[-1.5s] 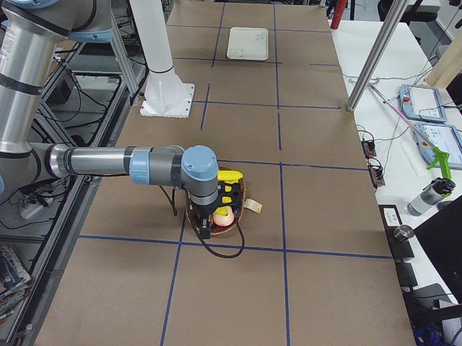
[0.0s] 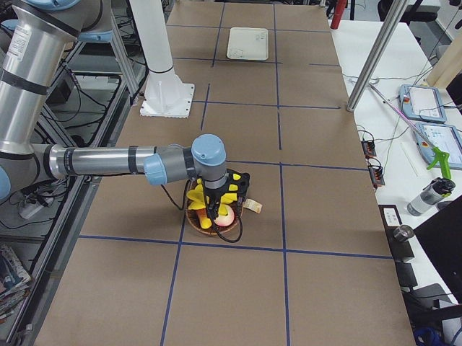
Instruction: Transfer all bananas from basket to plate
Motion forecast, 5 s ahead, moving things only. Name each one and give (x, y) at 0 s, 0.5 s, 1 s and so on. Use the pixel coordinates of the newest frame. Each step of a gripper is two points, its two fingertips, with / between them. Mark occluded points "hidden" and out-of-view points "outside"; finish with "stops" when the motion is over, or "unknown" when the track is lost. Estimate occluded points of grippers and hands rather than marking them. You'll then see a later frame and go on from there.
yellow banana: (209, 200) (209, 200) (209, 200) (208, 198) (207, 195) (204, 189) (198, 170) (213, 156) (225, 140) (233, 119) (241, 99)
robot's left gripper: outside/(242, 1) outside/(242, 1) outside/(242, 2) outside/(242, 2) outside/(242, 2) outside/(242, 2) outside/(242, 2) outside/(244, 2) outside/(255, 3) (265, 6)/(261, 11) (266, 25)/(260, 27)
robot's right gripper: (222, 192)/(216, 215) (226, 190)/(218, 209) (222, 196)/(215, 214) (219, 201)/(213, 216) (218, 205)/(215, 213) (216, 192)/(213, 201) (210, 174)/(206, 183) (220, 158)/(217, 167) (234, 137)/(231, 146) (243, 115)/(240, 122) (249, 95)/(245, 102)

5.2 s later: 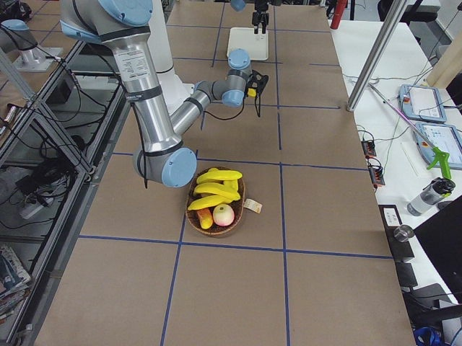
yellow banana: (245, 91) (244, 83) (242, 76) (241, 71) (240, 68) (240, 68) (240, 68) (240, 68) (244, 66) (250, 63) (256, 49)
robot's left gripper: (262, 36)/(255, 36) (251, 50)/(241, 47) (241, 57)/(230, 52) (236, 60)/(224, 54) (233, 62)/(222, 57) (229, 65)/(221, 61) (228, 65)/(222, 62) (227, 65)/(222, 62) (228, 65)/(223, 62) (235, 64)/(231, 63) (251, 52)/(249, 52)
robot's right gripper: (250, 88)/(246, 95) (249, 78)/(246, 85) (249, 71)/(246, 78) (247, 67)/(244, 74) (246, 65)/(243, 72) (246, 65)/(243, 72) (246, 65)/(244, 72) (248, 61)/(243, 75) (249, 60)/(243, 76) (253, 71)/(247, 87) (256, 89)/(249, 104)

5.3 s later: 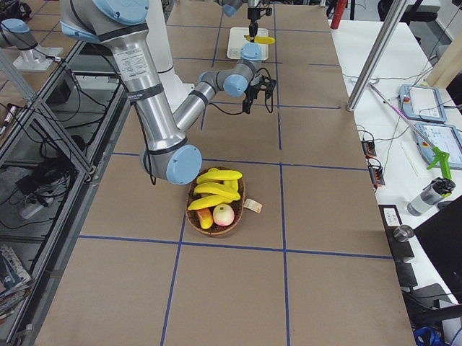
yellow banana: (260, 40) (257, 34) (255, 27) (253, 26) (253, 28) (253, 32) stops
robot's left gripper: (253, 44)/(252, 45) (251, 32)/(250, 35) (249, 30)/(248, 33) (247, 30)/(246, 33) (247, 30)/(245, 34) (248, 27)/(244, 33) (253, 26)/(249, 31) stops
robot's right gripper: (254, 99)/(248, 113) (248, 102)/(243, 116) (248, 102)/(242, 116) (248, 102)/(243, 116) (248, 101)/(243, 115) (249, 101)/(243, 115) (240, 114)/(237, 128) (228, 138)/(227, 154) (223, 153)/(223, 170) (223, 163)/(225, 179) (223, 169)/(225, 182)

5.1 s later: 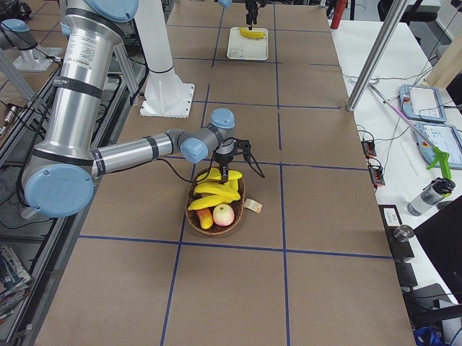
yellow banana: (220, 176) (220, 176) (220, 176) (220, 171) (221, 162) (224, 151) (230, 135) (234, 118) (238, 102) (236, 91) (233, 80)
robot's left gripper: (254, 26)/(250, 31) (254, 26)/(250, 31) (254, 26)/(250, 31) (254, 26)/(250, 31) (254, 26)/(250, 31) (255, 27)/(251, 32) (257, 34)/(254, 39) (250, 54)/(246, 55) (235, 67)/(228, 66) (230, 71)/(220, 67) (232, 74)/(221, 71)
robot's right gripper: (223, 169)/(225, 182) (224, 172)/(225, 182) (224, 173)/(224, 182) (224, 175)/(224, 182) (225, 167)/(225, 174) (228, 149)/(228, 157) (243, 140)/(242, 148) (250, 115)/(248, 122) (247, 96)/(245, 103) (245, 82)/(243, 89) (241, 77)/(239, 84)

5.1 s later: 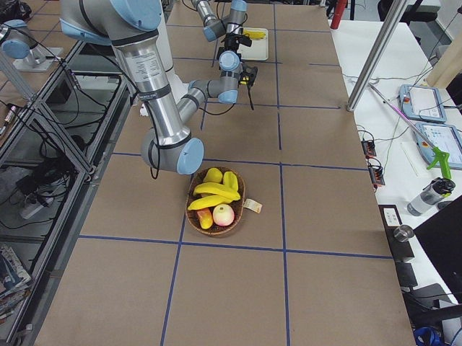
yellow banana: (233, 79) (233, 78) (233, 77) (232, 76) (234, 76) (240, 72) (255, 61) (259, 49) (260, 39) (257, 32) (255, 31)
robot's left gripper: (232, 74)/(221, 71) (229, 77)/(219, 74) (226, 78)/(219, 76) (225, 78)/(220, 77) (225, 77)/(221, 76) (230, 75)/(227, 74) (245, 66)/(244, 67) (250, 56)/(249, 58) (254, 40)/(252, 42) (248, 34)/(247, 36) (247, 34)/(247, 37)
robot's right gripper: (241, 77)/(239, 83) (241, 74)/(239, 81) (241, 73)/(239, 80) (242, 74)/(240, 81) (245, 69)/(241, 84) (248, 71)/(243, 87) (253, 80)/(246, 96) (250, 86)/(243, 100) (249, 90)/(242, 104) stops

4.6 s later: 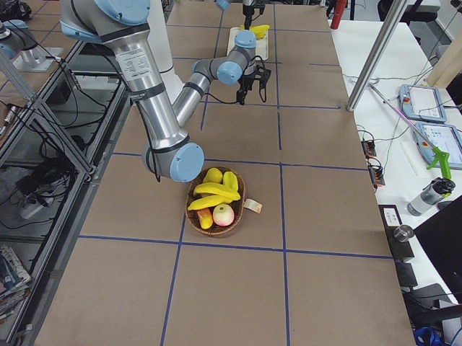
yellow banana: (256, 30) (255, 32) (255, 35) (255, 37) stops
robot's left gripper: (248, 34)/(246, 36) (248, 35)/(247, 38) (249, 37)/(249, 40) (249, 38)/(248, 41) (248, 38)/(247, 41) (250, 35)/(248, 40) (254, 39)/(251, 43) stops
robot's right gripper: (249, 91)/(242, 104) (249, 91)/(242, 104) (249, 91)/(242, 104) (249, 91)/(243, 105) (250, 91)/(243, 104) (249, 96)/(244, 110) (233, 122)/(230, 137) (218, 153)/(216, 169) (215, 172)/(214, 189) (206, 179)/(206, 194) (205, 184)/(205, 191)

